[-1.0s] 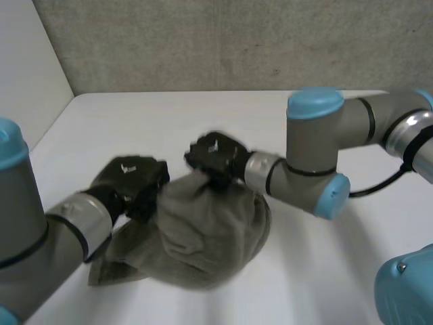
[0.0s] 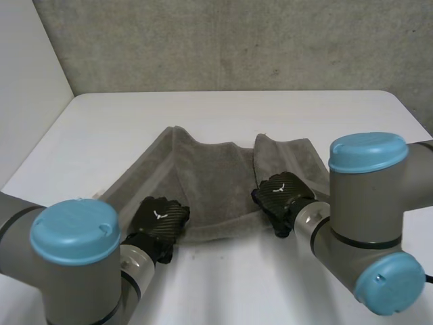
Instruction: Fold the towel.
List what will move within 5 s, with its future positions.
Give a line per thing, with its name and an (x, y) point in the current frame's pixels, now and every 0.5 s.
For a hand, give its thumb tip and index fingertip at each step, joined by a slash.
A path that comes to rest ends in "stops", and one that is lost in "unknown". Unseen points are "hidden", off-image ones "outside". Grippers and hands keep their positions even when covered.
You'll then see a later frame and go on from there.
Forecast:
gray towel: (216, 190) (217, 193) (217, 195) (217, 195) (218, 194) (219, 192) (218, 188) (215, 182) (209, 186) (225, 218) (219, 191)
left black-gloved robot hand: (166, 260)/(183, 227) (137, 222)/(154, 189) (116, 236)/(132, 206) (105, 234)/(119, 208) (103, 220)/(114, 201) (100, 207)/(109, 193) (103, 210)/(112, 198) (111, 224)/(121, 211) (105, 249)/(118, 234) (92, 234)/(104, 219) (122, 160)/(133, 142)
right black-gloved robot hand: (281, 234)/(257, 201) (310, 240)/(281, 188) (316, 234)/(287, 180) (314, 228)/(285, 179) (306, 223)/(278, 182) (299, 217)/(271, 185) (301, 215)/(276, 188) (308, 214)/(287, 191) (323, 217)/(304, 195) (362, 245)/(329, 223) (317, 167)/(302, 150)

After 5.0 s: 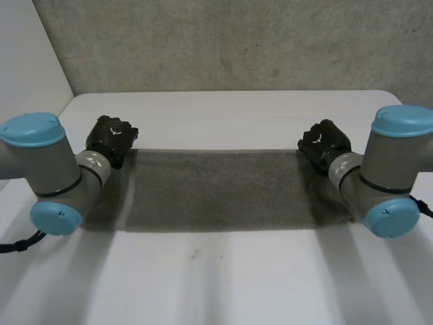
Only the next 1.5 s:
left black-gloved robot hand: (122, 160)/(133, 142) (120, 167)/(137, 129) (120, 175)/(139, 125) (121, 184)/(138, 126)
right black-gloved robot hand: (317, 167)/(302, 150) (315, 154)/(291, 121) (328, 170)/(306, 133) (351, 205)/(338, 172)

